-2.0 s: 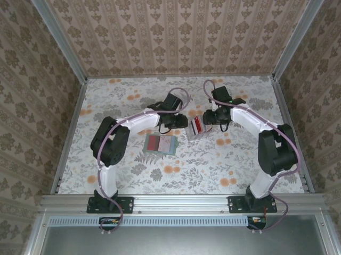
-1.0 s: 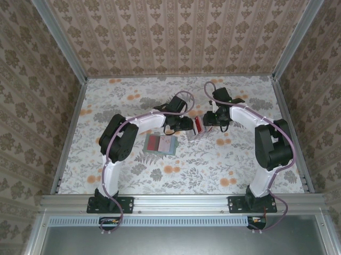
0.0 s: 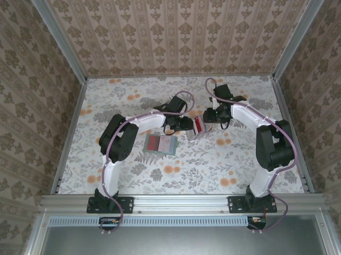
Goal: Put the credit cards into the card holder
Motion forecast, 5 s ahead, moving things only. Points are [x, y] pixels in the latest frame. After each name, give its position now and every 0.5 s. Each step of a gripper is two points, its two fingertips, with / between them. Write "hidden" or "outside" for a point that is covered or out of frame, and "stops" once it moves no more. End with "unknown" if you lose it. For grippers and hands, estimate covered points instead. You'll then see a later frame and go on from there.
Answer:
robot's right gripper: [206, 120]/[214, 120] [207, 122]/[215, 122] [209, 120]/[215, 120] [210, 119]/[210, 119] [210, 120]/[213, 120] [211, 119]/[212, 119] [213, 119]/[214, 119] [213, 117]/[213, 117] [213, 118]/[213, 118] [215, 119]/[215, 119] [209, 116]/[209, 116]

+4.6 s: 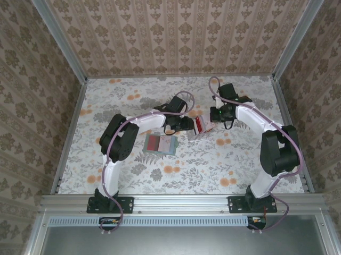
white card with black stripe: [204, 122] [204, 122] [204, 120] [200, 121] [200, 121] [200, 122] [200, 122] [201, 122] [200, 121] [203, 120] [203, 115]
robot's right gripper: [213, 118]/[213, 118] [208, 115]/[208, 115] [208, 113]/[208, 113] [210, 115]/[210, 115] [210, 115]/[215, 116] [201, 114]/[206, 114] [200, 117]/[205, 117] [200, 117]/[205, 117] [202, 117]/[203, 117] [203, 114]/[203, 114] [204, 111]/[204, 111]

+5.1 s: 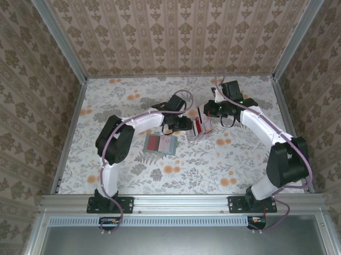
white card with black stripe: [203, 114] [181, 132] [163, 146] [163, 144] [163, 143] [162, 141] [161, 141] [160, 141] [159, 141] [157, 142] [153, 143]
robot's left gripper: [183, 129]/[189, 128] [161, 131]/[168, 130] [139, 147]/[146, 145] [139, 147]/[145, 145] [139, 148]/[144, 146] stops
robot's right gripper: [204, 111]/[204, 111] [185, 127]/[185, 127] [166, 142]/[166, 142] [166, 139]/[166, 139] [165, 139]/[165, 139] [166, 139]/[166, 139] [163, 137]/[163, 137] [159, 137]/[159, 137] [161, 140]/[161, 140] [159, 140]/[159, 140] [153, 141]/[155, 141]

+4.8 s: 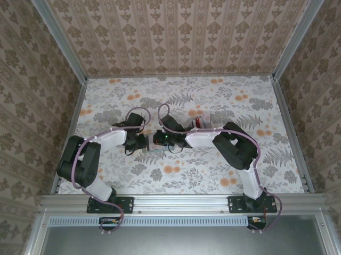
teal card holder: [158, 142] [159, 144] [163, 144] [166, 143] stops
white card with black stripe: [152, 142] [154, 143] [157, 144] [160, 144] stops
robot's left gripper: [140, 148]/[143, 147] [140, 148]/[143, 147] [147, 147]/[151, 146] [149, 144]/[153, 143] [161, 139]/[163, 139] [163, 141]/[164, 141] [163, 141]/[164, 140] [163, 141]/[164, 141] [163, 141]/[164, 140] [163, 140]/[164, 140] [161, 141]/[161, 141]
robot's right gripper: [154, 140]/[154, 140] [158, 141]/[162, 141] [168, 140]/[172, 140] [176, 139]/[181, 140] [176, 138]/[181, 139] [176, 140]/[181, 140] [174, 140]/[179, 141] [169, 137]/[174, 138] [166, 137]/[170, 139] [165, 137]/[169, 139] [162, 139]/[166, 141]

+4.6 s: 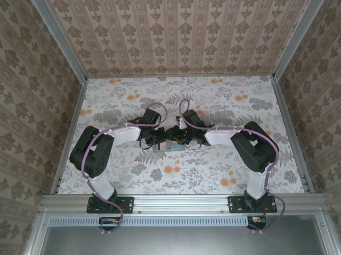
teal card holder: [169, 143] [169, 143] [169, 143] [168, 143] [163, 145] stops
white card with black stripe: [162, 145] [162, 145] [162, 145] [161, 145] [156, 145] stops
robot's left gripper: [163, 140]/[164, 140] [161, 141]/[161, 141] [163, 140]/[163, 140] [159, 139]/[160, 139] [140, 137]/[140, 136] [145, 134]/[146, 133] [171, 129]/[174, 128] [182, 131]/[185, 131] [185, 132]/[188, 132] stops
robot's right gripper: [164, 138]/[168, 139] [161, 139]/[166, 141] [162, 139]/[167, 140] [156, 137]/[161, 138] [151, 139]/[156, 140] [179, 117]/[185, 118] [211, 117]/[216, 118] [208, 115]/[213, 116] [206, 115]/[210, 115] [204, 115]/[207, 116] [206, 115]/[206, 115]

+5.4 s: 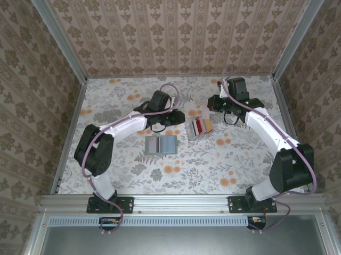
pale pink patterned card: [206, 114] [205, 110] [193, 115] [188, 116] [185, 117] [166, 126] [156, 140] [158, 145] [161, 142] stops
robot's left gripper: [181, 121]/[184, 120] [170, 125]/[173, 123] [178, 120]/[181, 119] [184, 120]/[186, 119] [183, 118]/[183, 118] [171, 125]/[171, 125] [154, 141]/[154, 141] [158, 146]/[158, 146] [160, 144]/[160, 144] [163, 143]/[163, 143] [160, 145]/[160, 145]
robot's right gripper: [208, 104]/[208, 104] [208, 104]/[208, 104] [196, 108]/[196, 108] [188, 110]/[188, 110] [187, 110]/[187, 110] [185, 113]/[188, 115] [173, 135]/[177, 135] [174, 138]/[178, 138] [174, 143]/[178, 143] stops

